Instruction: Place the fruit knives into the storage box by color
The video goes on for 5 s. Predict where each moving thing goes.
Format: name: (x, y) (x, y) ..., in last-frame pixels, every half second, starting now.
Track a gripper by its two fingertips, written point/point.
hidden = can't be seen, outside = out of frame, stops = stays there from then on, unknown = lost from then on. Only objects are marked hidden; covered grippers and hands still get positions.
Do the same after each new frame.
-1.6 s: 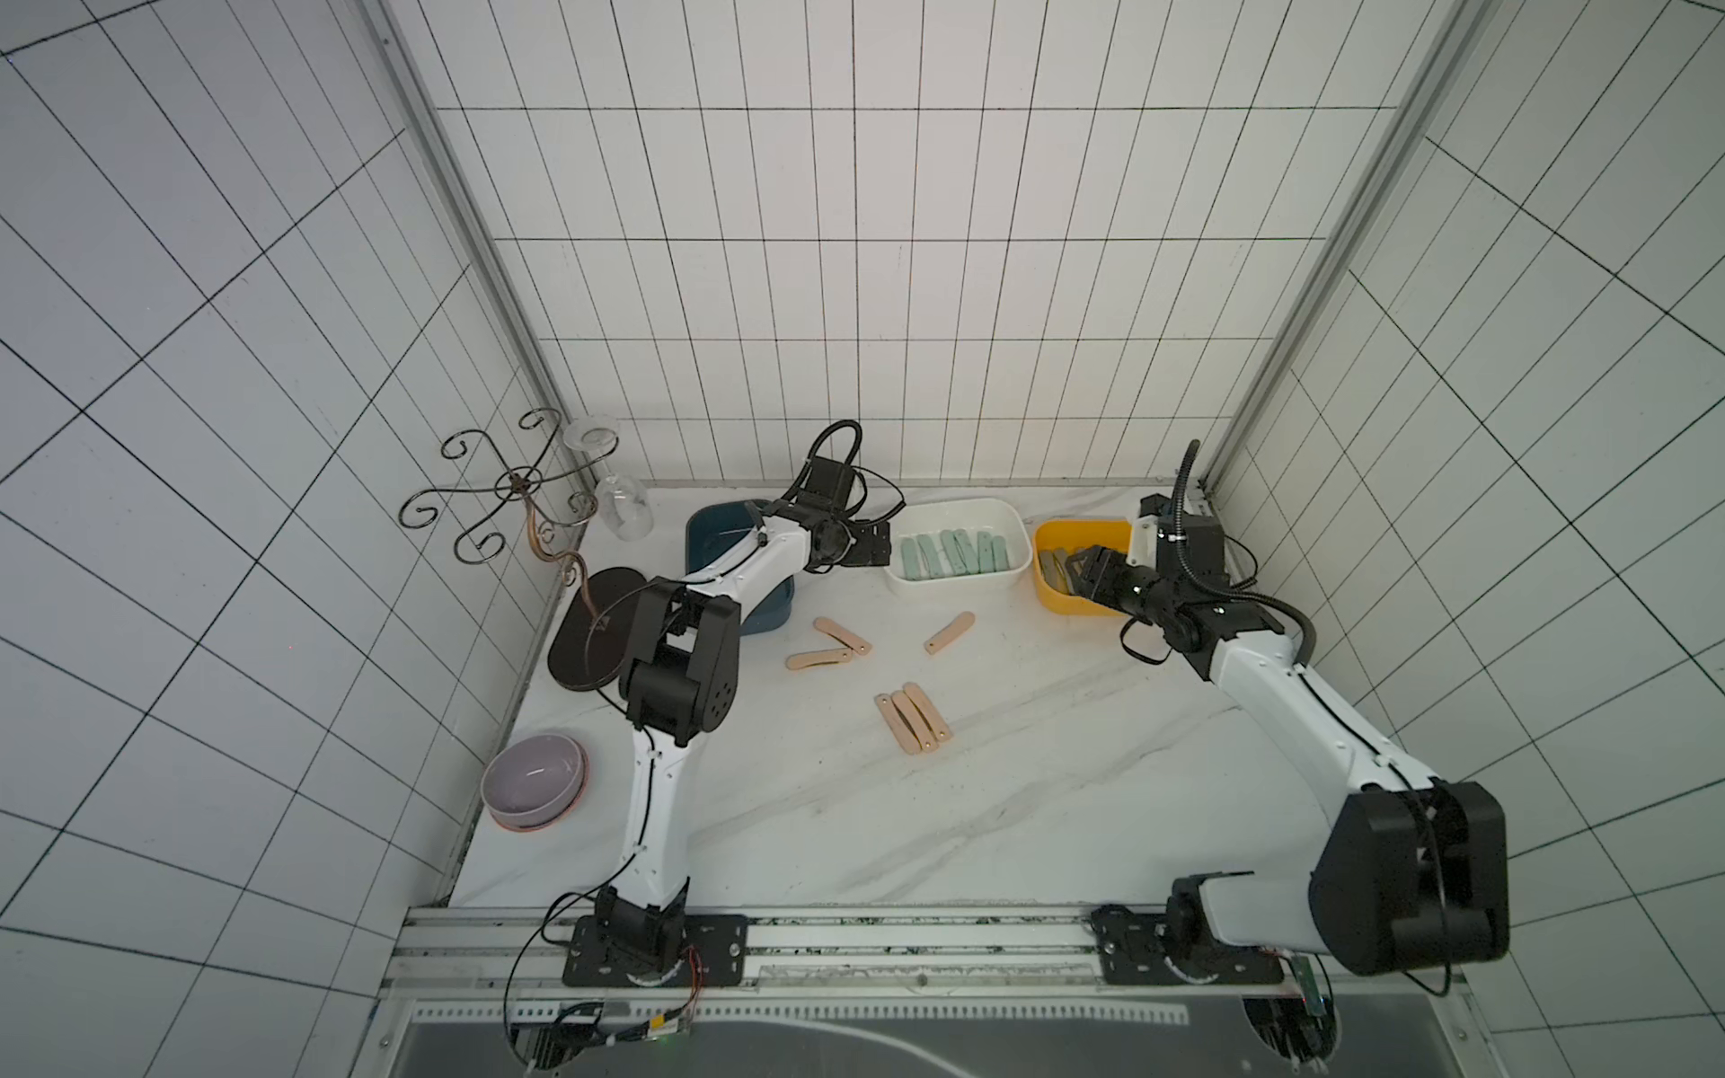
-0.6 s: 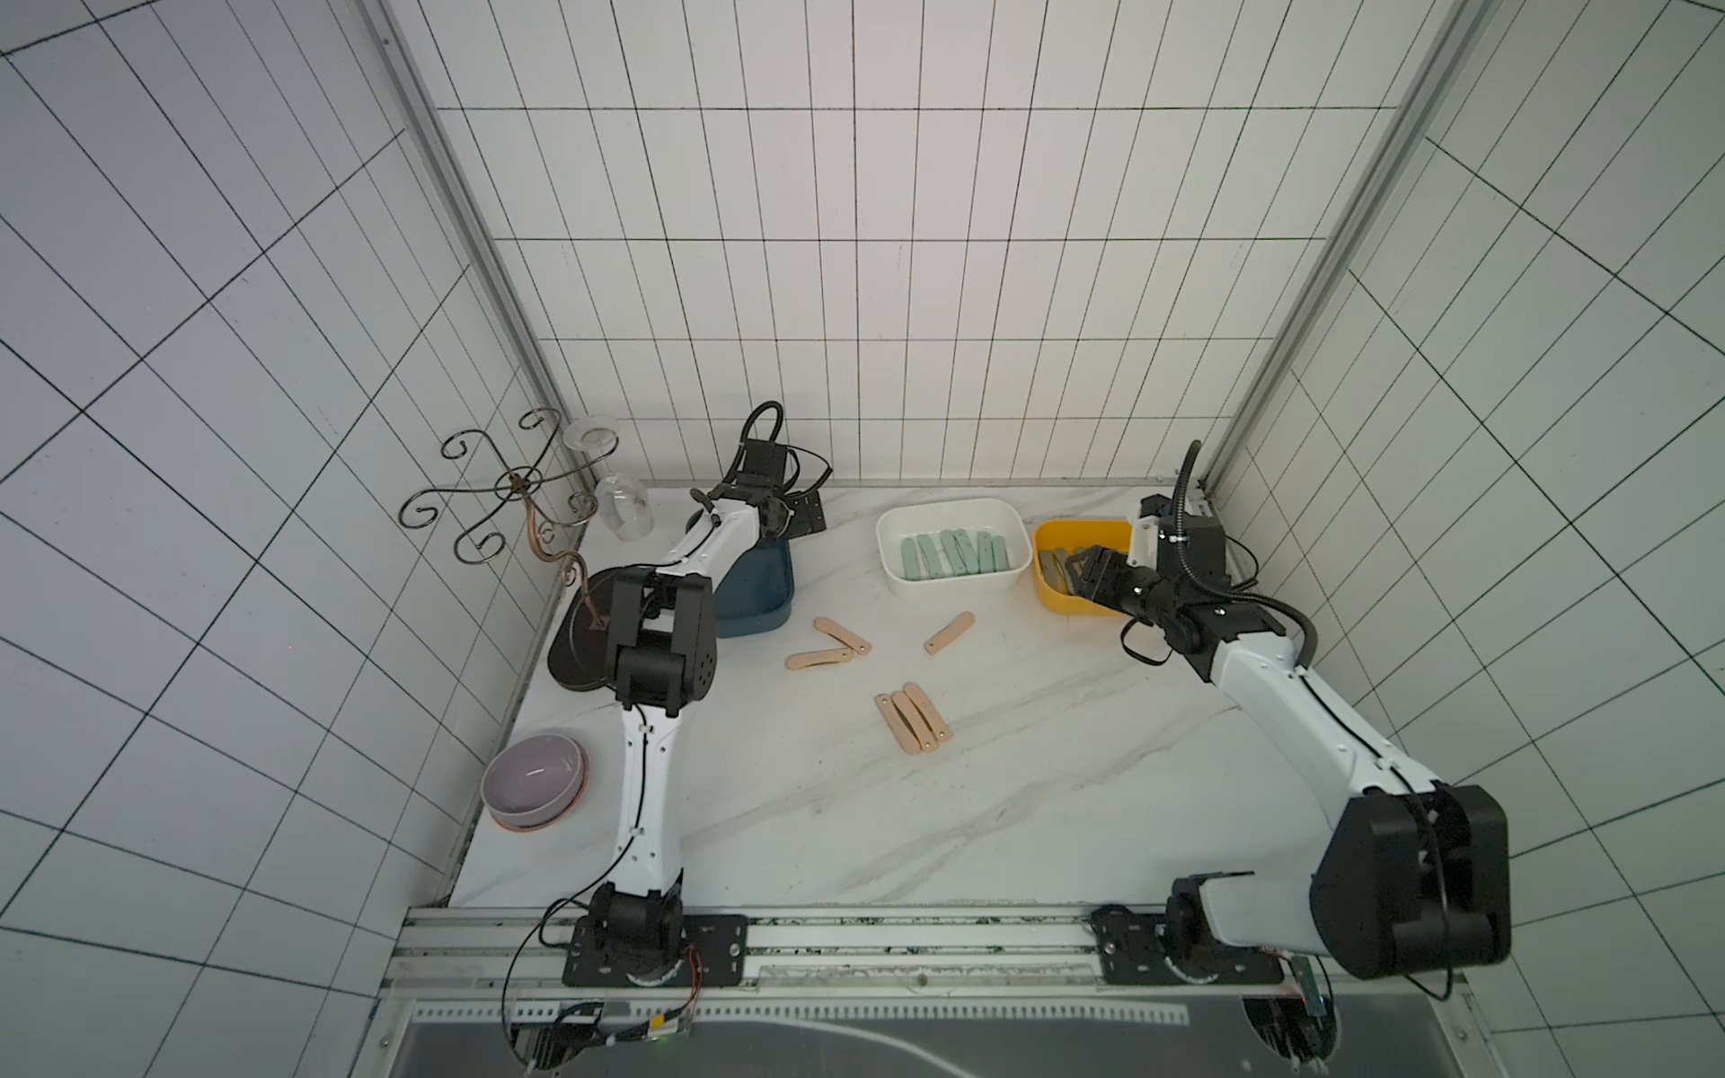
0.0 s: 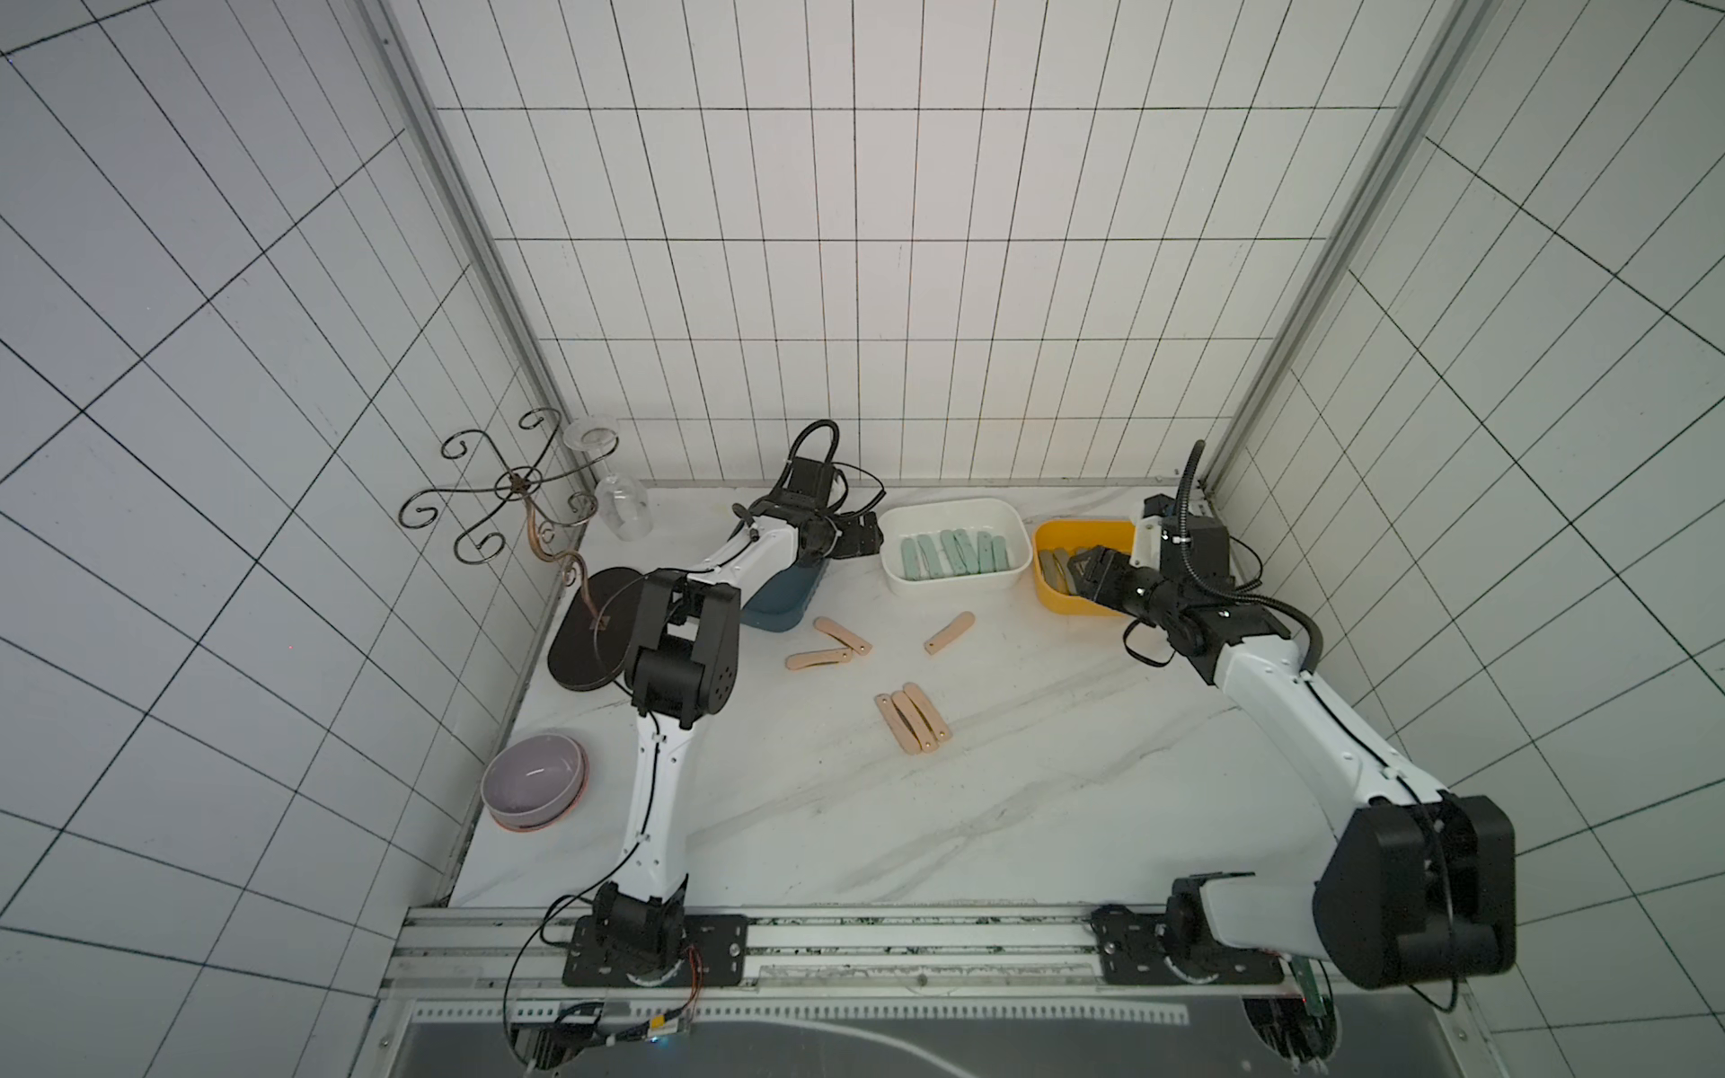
dark teal storage box: (773, 569) (797, 583) (814, 595) stops
robot's left gripper: (834, 545)/(883, 538) (839, 574)/(886, 562) (836, 615)/(883, 603) (831, 618)/(877, 605) (733, 650)/(784, 622) (725, 664)/(772, 630) (737, 653)/(781, 619) (736, 637)/(779, 603) (736, 616)/(778, 583) (721, 603)/(764, 569) (738, 607)/(787, 577)
robot's right gripper: (1071, 561)/(1104, 573) (1068, 562)/(1101, 574) (1053, 566)/(1085, 577) (1028, 571)/(1061, 580) (906, 583)/(935, 584) (833, 584)/(860, 578) (842, 597)/(869, 589) (832, 612)/(857, 603) (822, 630)/(845, 622) (843, 585)/(873, 574) (944, 684)/(979, 674)

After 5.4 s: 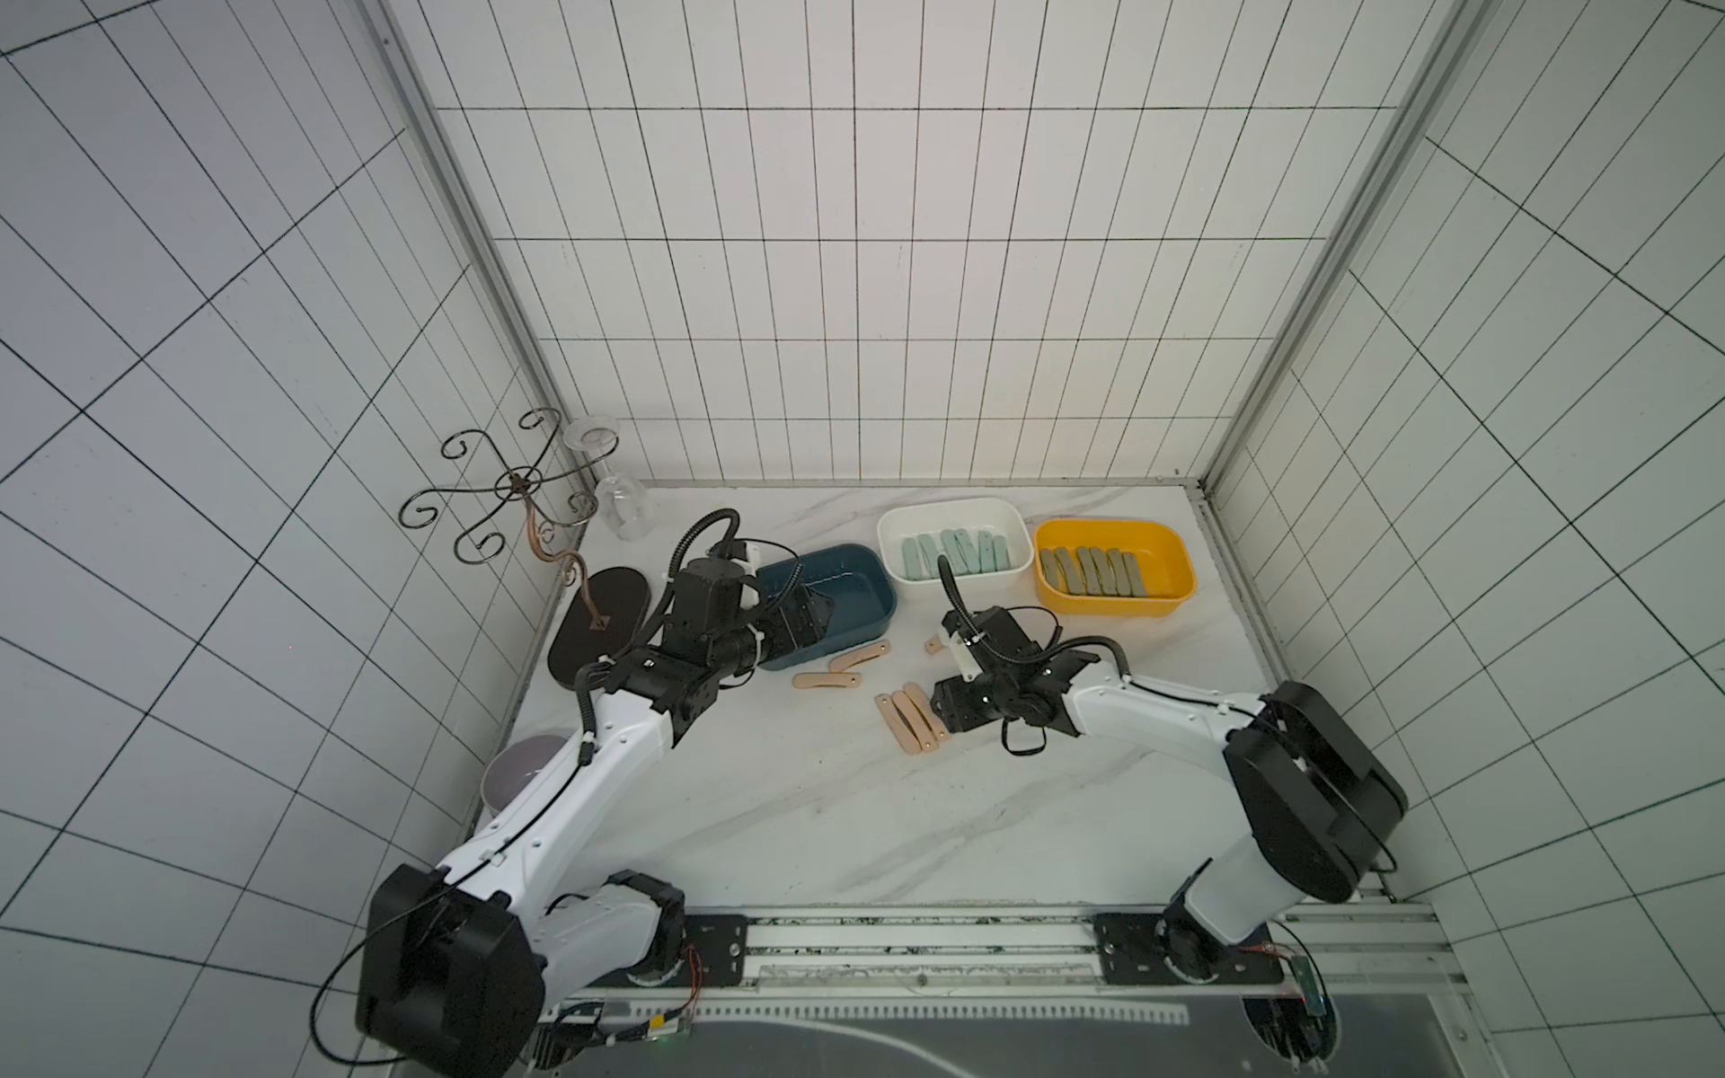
pink folding fruit knife: (927, 711) (927, 711) (929, 711) (931, 713) (933, 714) (933, 714) (935, 714) (912, 655) (889, 596) (877, 599) (865, 602)
robot's left gripper: (780, 625)/(832, 603) (776, 628)/(829, 605) (774, 629)/(827, 606) (772, 632)/(825, 608) (759, 626)/(809, 599) (761, 626)/(810, 599) (762, 627)/(811, 599) (763, 624)/(812, 597) (748, 608)/(795, 577) stops
robot's right gripper: (932, 708)/(964, 696) (922, 724)/(951, 711) (916, 716)/(940, 703) (926, 714)/(940, 706) (920, 697)/(944, 686) (922, 717)/(945, 704) (922, 705)/(933, 699) (923, 683)/(934, 678) (878, 590)/(889, 586) (846, 577)/(856, 573) (841, 579)/(852, 575)

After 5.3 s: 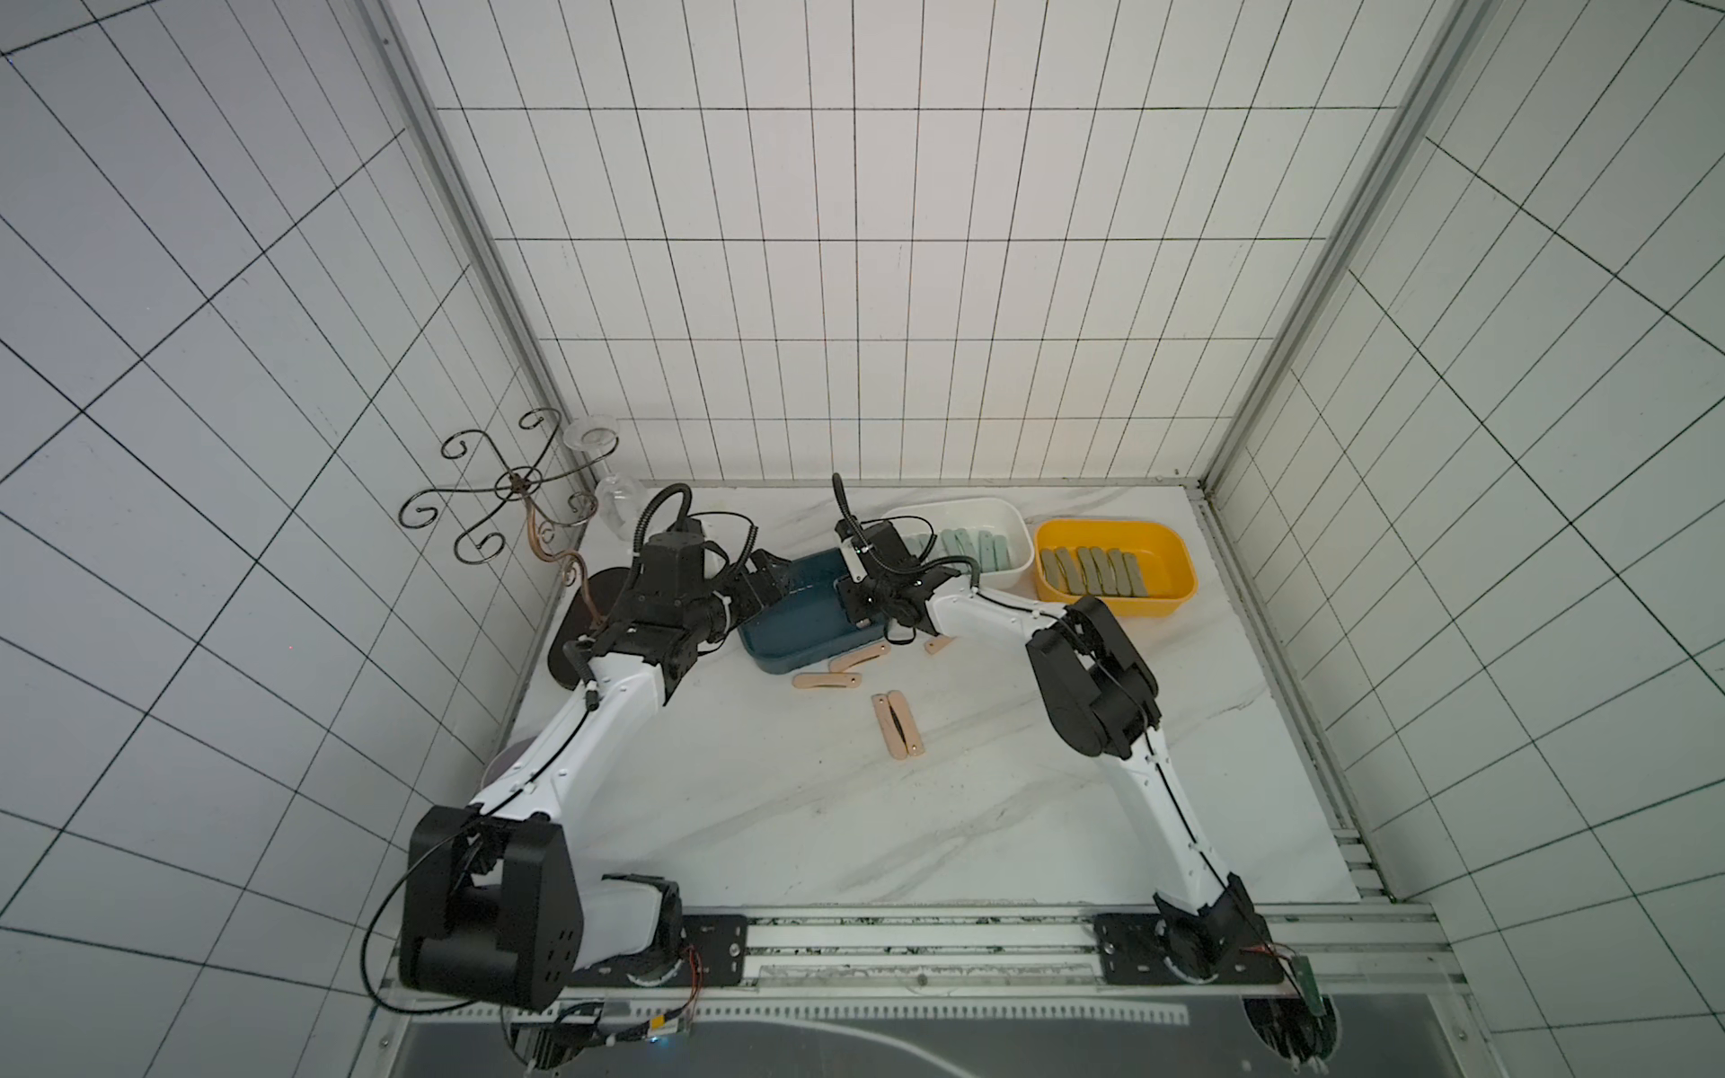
pink folding fruit knife: (906, 720) (906, 720) (906, 720) (906, 720) (907, 719) (908, 717) (908, 717) (911, 714) (919, 701) (879, 644) (838, 588)
robot's left gripper: (746, 598)/(791, 567) (745, 592)/(791, 561) (758, 604)/(806, 578) (763, 615)/(812, 590) (763, 618)/(813, 592) (763, 620)/(813, 595) (763, 620)/(813, 594) (763, 620)/(813, 594) (764, 619)/(813, 593) (753, 605)/(801, 577) (733, 587)/(780, 554)
robot's right gripper: (842, 588)/(857, 581) (826, 571)/(849, 561) (884, 599)/(914, 586) (906, 713)/(936, 697) (903, 739)/(931, 723) (911, 731)/(936, 716) (896, 726)/(924, 707) (897, 712)/(913, 702) (910, 698)/(923, 690) (901, 655)/(914, 648) (828, 578)/(841, 573)

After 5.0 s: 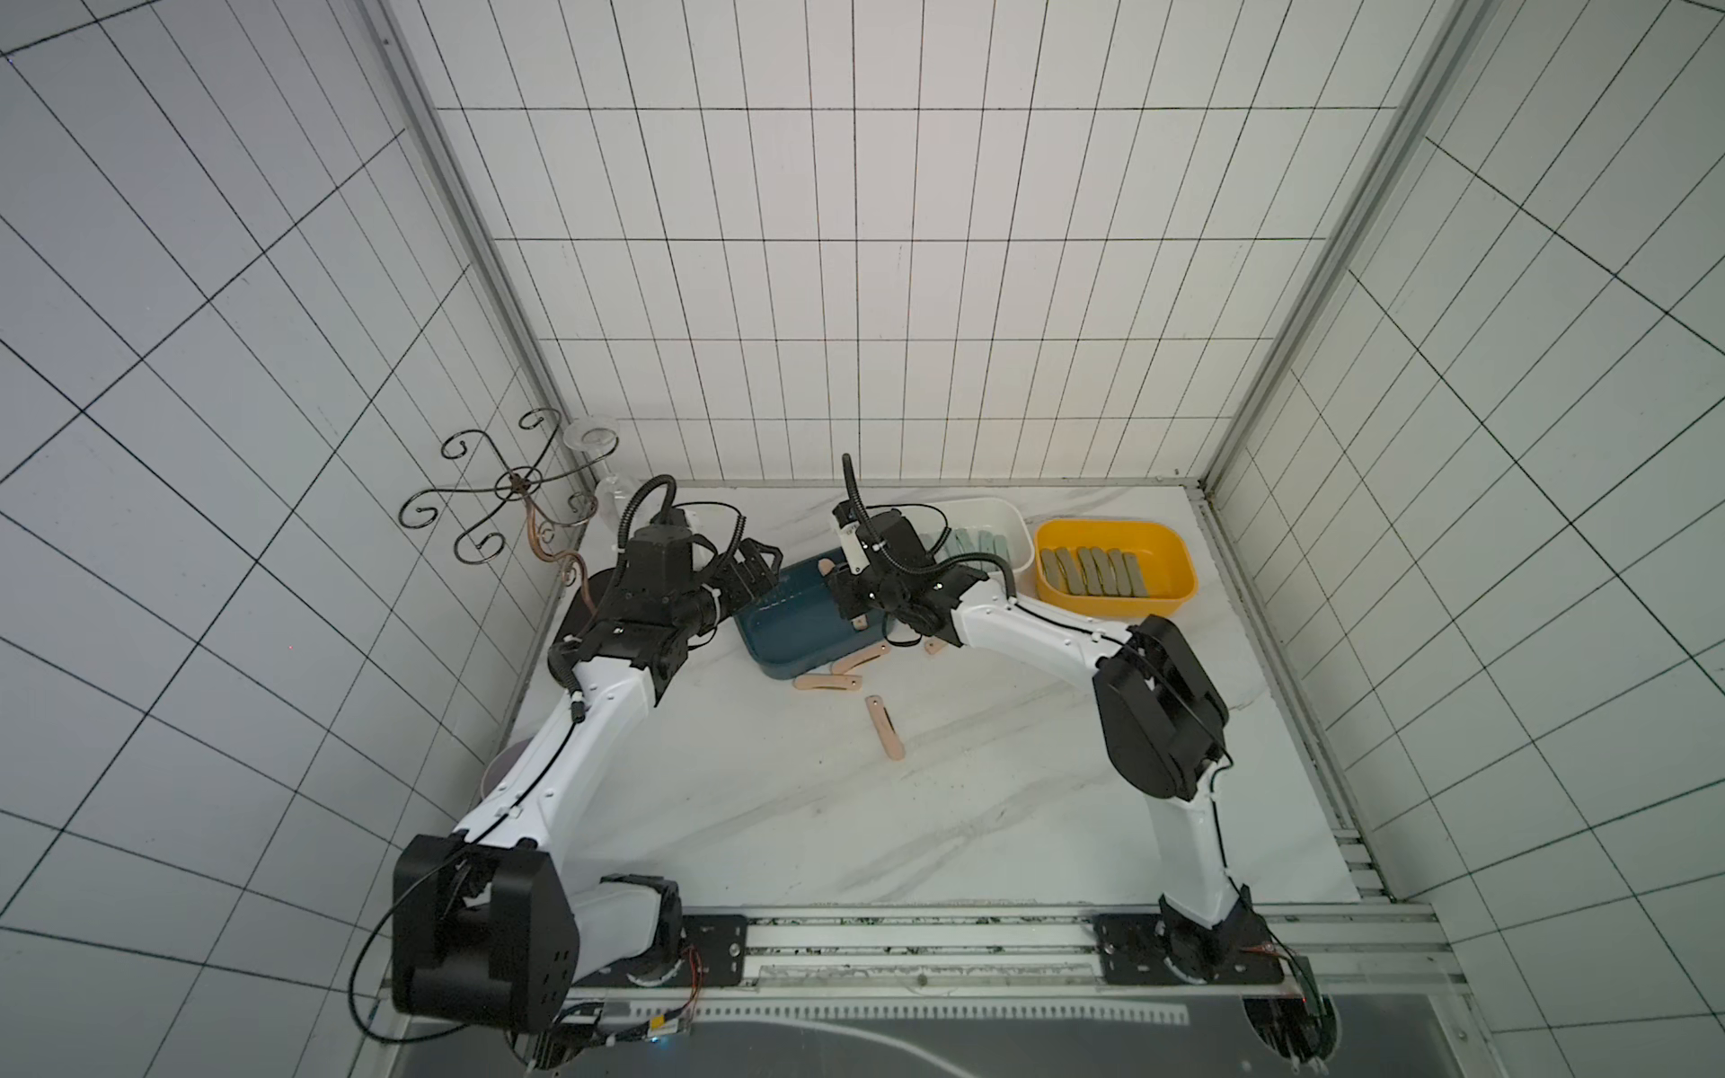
pink folding fruit knife: (884, 728) (884, 728) (884, 728) (884, 728) (884, 728) (884, 728) (884, 728) (885, 728) (888, 724) (895, 706) (903, 688)
robot's left gripper: (733, 587)/(780, 554) (730, 584)/(777, 552) (733, 581)/(779, 550) (733, 580)/(779, 549) (745, 589)/(793, 562) (745, 636)/(794, 609) stops
robot's right gripper: (828, 578)/(841, 573) (818, 578)/(831, 573) (822, 596)/(835, 591) (812, 586)/(833, 577) (847, 533)/(874, 521) (890, 680)/(923, 662) (872, 743)/(905, 722) (874, 745)/(903, 725) (874, 738)/(892, 726) (876, 735)/(887, 727) (881, 708)/(893, 701)

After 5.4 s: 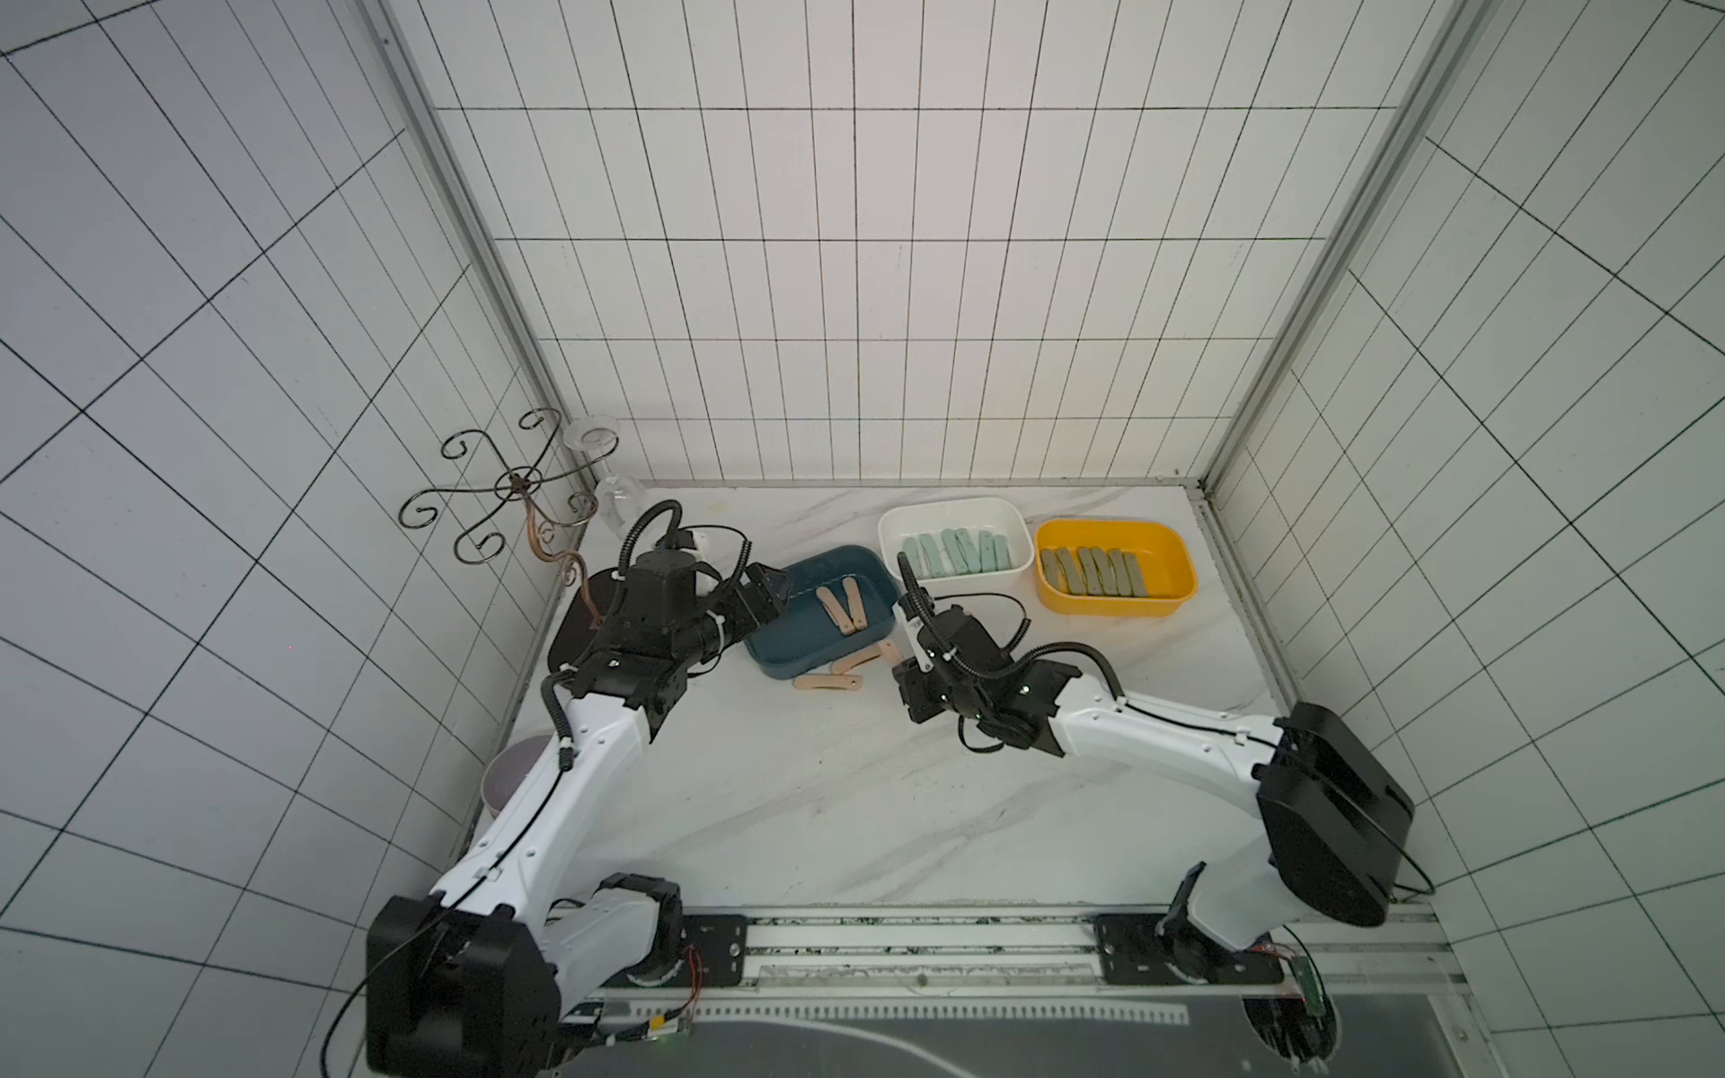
pink folding fruit knife: (908, 674) (841, 616) (803, 598) (806, 614) stops
robot's left gripper: (743, 609)/(789, 578) (729, 582)/(774, 548) (719, 581)/(763, 546) (718, 581)/(762, 546) (718, 581)/(761, 546) (717, 580)/(761, 545) (729, 574)/(773, 542) (759, 583)/(808, 559) (777, 598)/(828, 577) stops
robot's right gripper: (896, 672)/(908, 666) (827, 608)/(839, 604) (798, 594)/(809, 590) (803, 611)/(813, 607) (810, 606)/(822, 602) (805, 607)/(825, 600) (827, 517)/(857, 509) (950, 607)/(996, 608) (950, 640)/(996, 643) (929, 618)/(966, 622) (911, 631)/(941, 629)

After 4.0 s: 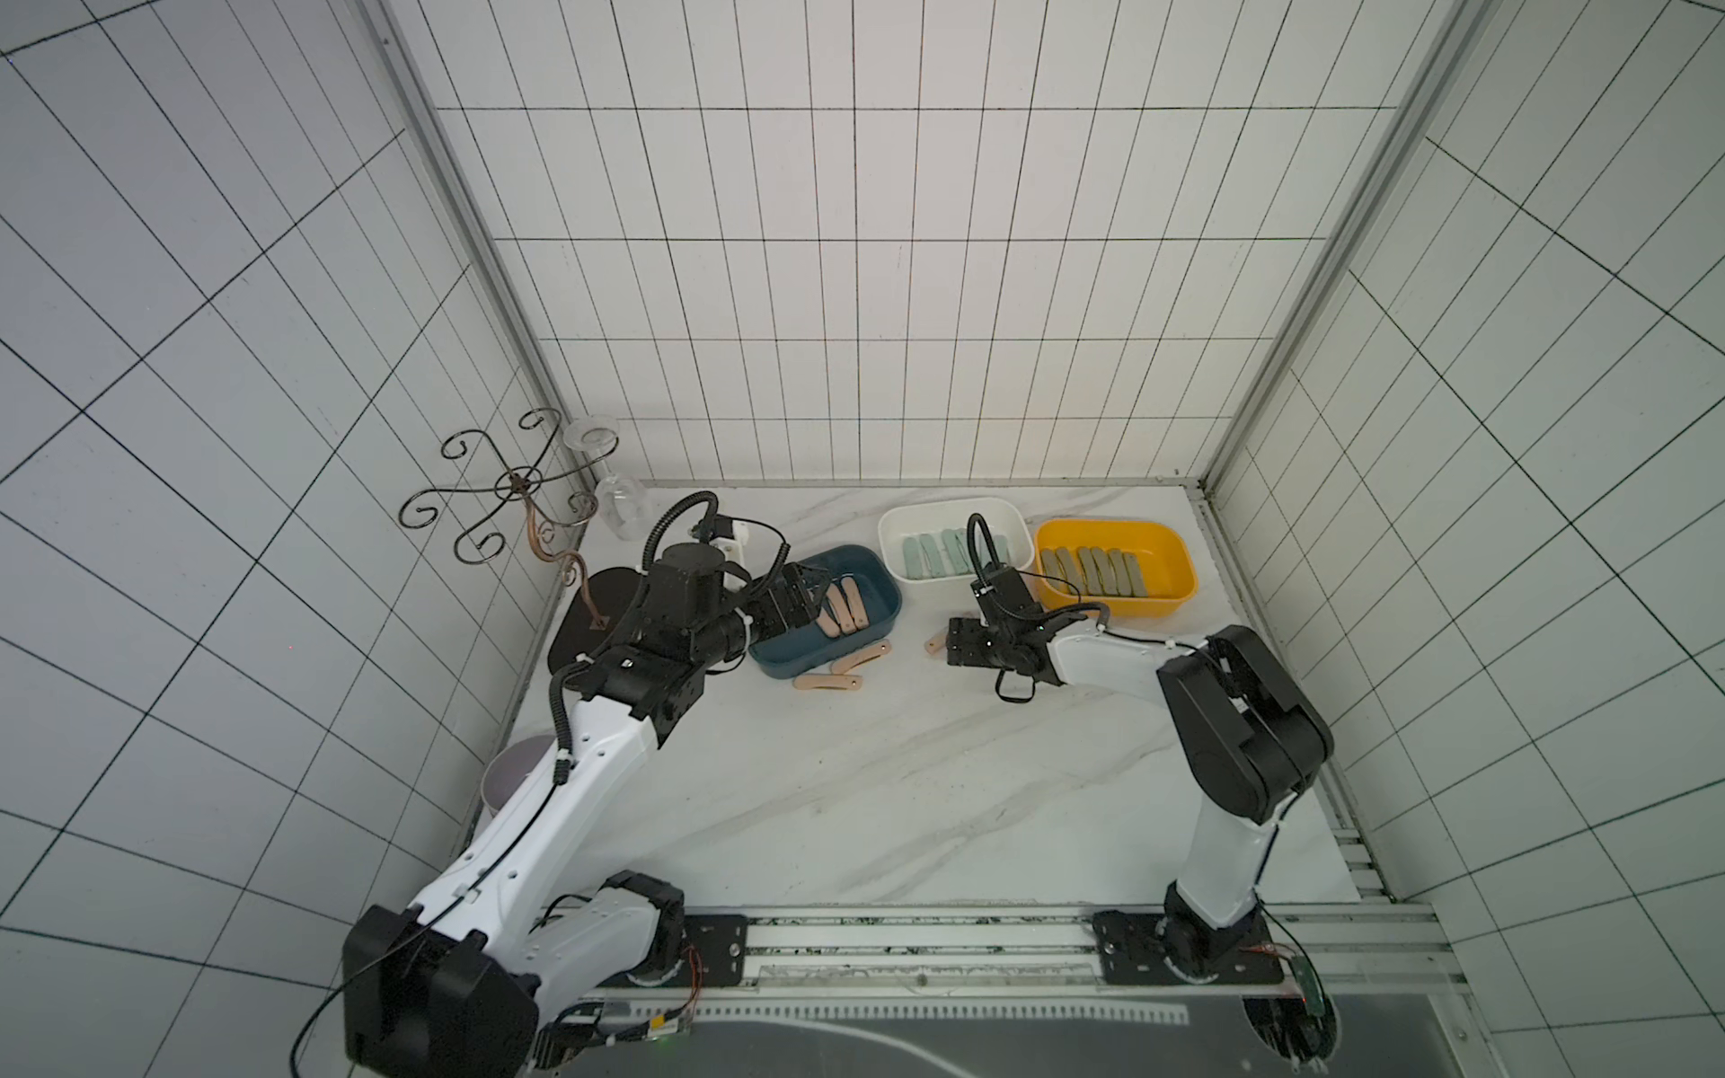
pink folding fruit knife: (949, 633) (951, 631) (946, 632) (942, 633) (942, 631) (943, 622) (900, 617) (821, 608) (802, 616) stops
robot's left gripper: (777, 598)/(828, 577) (778, 599)/(830, 578) (779, 601)/(831, 579) (781, 601)/(832, 579) (780, 601)/(831, 578) (751, 589)/(799, 560) (727, 588)/(772, 554) (715, 584)/(758, 549) stops
robot's right gripper: (950, 640)/(996, 643) (929, 618)/(966, 622) (911, 631)/(941, 629) (920, 635)/(946, 629) (932, 630)/(944, 626) (937, 606)/(950, 604) (880, 609)/(893, 605) (805, 601)/(817, 597) (785, 607)/(798, 603) stops

